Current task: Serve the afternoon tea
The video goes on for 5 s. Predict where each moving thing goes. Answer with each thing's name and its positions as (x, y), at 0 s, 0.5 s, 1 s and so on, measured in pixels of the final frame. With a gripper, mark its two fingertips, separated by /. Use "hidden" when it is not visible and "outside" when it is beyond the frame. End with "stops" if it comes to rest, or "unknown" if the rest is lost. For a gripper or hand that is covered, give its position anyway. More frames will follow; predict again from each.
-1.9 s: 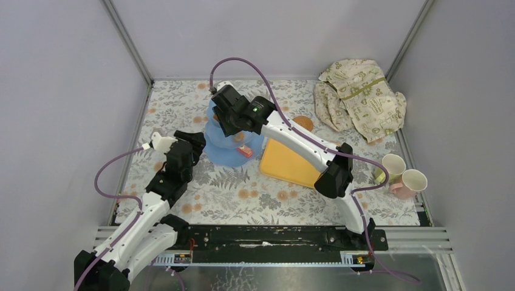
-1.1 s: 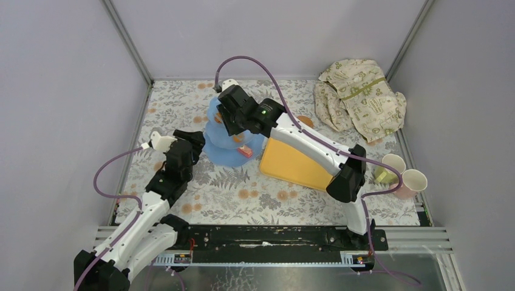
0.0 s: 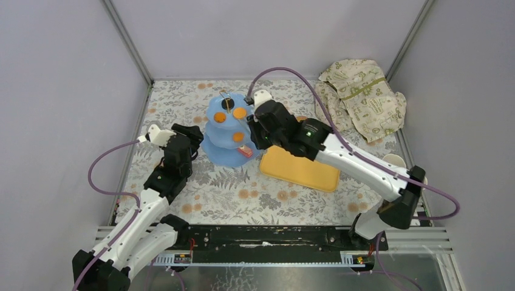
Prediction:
yellow tray: (300, 162) (300, 162) (300, 162) (300, 162) (300, 162) (299, 162) (297, 164) (293, 168) (286, 180) (282, 185) (282, 185)
light blue tongs: (246, 126) (280, 150) (290, 155) (288, 154) (286, 154) hidden hidden hidden hidden hidden hidden
left gripper: (197, 128)/(202, 137) (203, 132)/(208, 141) (208, 134)/(212, 143) (210, 134)/(213, 143) (209, 133)/(212, 142) (209, 132)/(212, 142) stops
right gripper: (250, 137)/(256, 132) (281, 156)/(288, 154) (288, 161)/(296, 159) (284, 160)/(292, 160) (279, 162)/(290, 161) (274, 169)/(285, 168) (266, 178)/(276, 179) (258, 190)/(267, 191) (250, 204)/(261, 205) (245, 210)/(257, 212) (247, 204)/(261, 207)

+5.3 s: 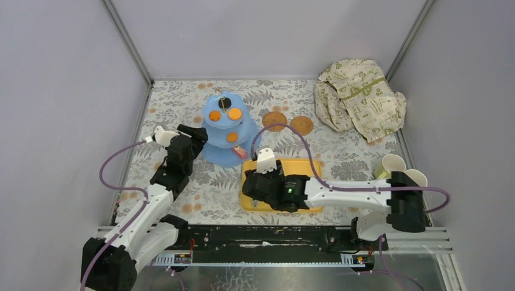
light green mug: (390, 169) hidden (389, 170) (382, 165) (370, 156) (358, 147) (346, 138) (333, 129) (321, 120) (329, 117) (360, 121)
left gripper: (204, 129)/(207, 139) (207, 132)/(210, 142) (208, 134)/(210, 145) (209, 135)/(210, 146) (211, 136)/(212, 148) (213, 138)/(214, 150) (215, 139)/(216, 151) (217, 140)/(218, 153) (219, 142)/(220, 154) (237, 143)/(245, 152) (270, 144)/(295, 145)
right gripper: (249, 191)/(264, 195) (322, 161)/(336, 159) (364, 154)/(376, 154) (373, 151)/(382, 153) (361, 143)/(370, 145) (349, 136)/(359, 137) (337, 129)/(347, 129) (325, 121)/(335, 121) (314, 114)/(323, 113) (323, 112)/(332, 112) (356, 115)/(364, 118)

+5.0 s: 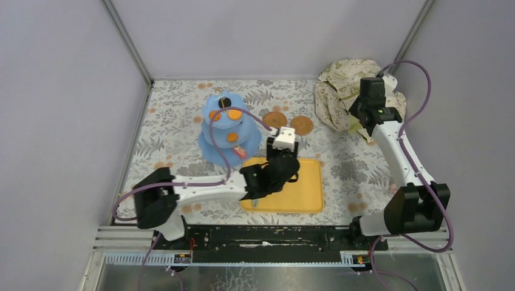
round woven coaster: (274, 121) (274, 121) (274, 121) (274, 121) (274, 122) (273, 128) (276, 137) (277, 141) stops
light green mug: (360, 121) (357, 121) (354, 122) (351, 124) (349, 125) (350, 127) (351, 128) stops
left gripper: (270, 144)/(295, 145) (279, 118)/(303, 121) (276, 107)/(295, 111) (271, 112)/(288, 115) (270, 119)/(285, 122) (268, 125)/(283, 128) (271, 134)/(286, 136) (273, 138)/(287, 140) (275, 134)/(293, 137) (286, 125)/(305, 129) (291, 125)/(309, 129)
right gripper: (356, 115)/(364, 118) (354, 115)/(362, 119) (351, 116)/(359, 120) (348, 118)/(356, 122) (347, 120)/(355, 124) (347, 121)/(356, 125) (348, 123)/(356, 127) stops

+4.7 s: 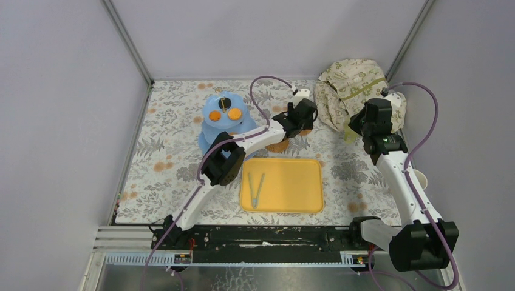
round woven coaster: (302, 125) (302, 125) (302, 125) hidden hidden hidden hidden hidden (307, 142) stops
light green mug: (354, 130) (354, 130) (355, 130) (355, 131) (357, 131) (357, 131) (346, 128) (327, 123) (308, 119) (295, 122) (284, 129)
left gripper: (291, 121)/(310, 126) (292, 126)/(309, 130) (294, 130)/(309, 134) (295, 136)/(311, 140) (298, 142)/(314, 146) (300, 145)/(316, 149) (283, 137)/(303, 139) (253, 122)/(278, 121) (223, 108)/(253, 103) (213, 104)/(239, 102) (211, 103)/(229, 107)
right gripper: (351, 125)/(359, 129) (351, 125)/(359, 129) (351, 125)/(359, 129) (352, 125)/(360, 129) (353, 125)/(361, 129) (354, 126)/(362, 130) (343, 123)/(351, 127) (322, 118)/(330, 120) (302, 113)/(310, 114) (288, 116)/(296, 116) (275, 122)/(283, 121)

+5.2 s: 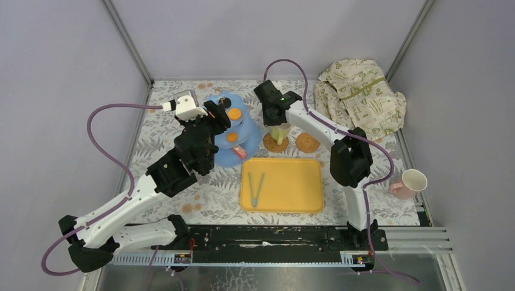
left gripper: (209, 102)/(224, 109) (209, 102)/(224, 109) (209, 102)/(224, 109) (210, 102)/(225, 109) (212, 102)/(228, 109) (218, 101)/(234, 108) (228, 101)/(242, 108) (241, 104)/(255, 110) stops
right gripper: (270, 125)/(278, 124) (268, 127)/(276, 126) (266, 128)/(275, 127) (263, 128)/(276, 127) (269, 128)/(284, 127) (290, 125)/(305, 128) (323, 134)/(337, 138) (371, 156)/(385, 158) (390, 159)/(405, 161) (395, 164)/(408, 167) (390, 163)/(399, 166)

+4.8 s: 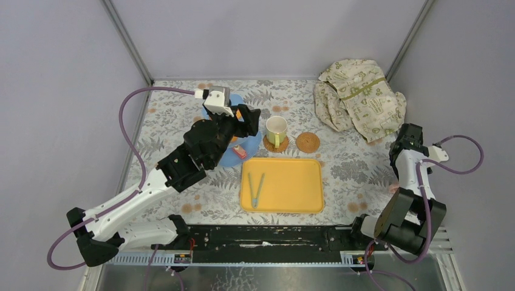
pink mug: (410, 184) (393, 167) (375, 149) (341, 133) (318, 125) (313, 130) (311, 133) stops
left gripper: (242, 105)/(258, 111) (243, 105)/(259, 111) (244, 105)/(260, 111) (244, 103)/(259, 109) (245, 102)/(259, 108) (249, 103)/(262, 109) stops
right gripper: (396, 169)/(406, 171) (380, 155)/(389, 157) (364, 140)/(372, 143) (331, 125)/(339, 126) (308, 118)/(316, 117) (304, 124)/(312, 123) (302, 128)/(310, 126) (301, 131)/(310, 129) (300, 132)/(311, 129) (299, 132)/(313, 129) (298, 130)/(315, 126)

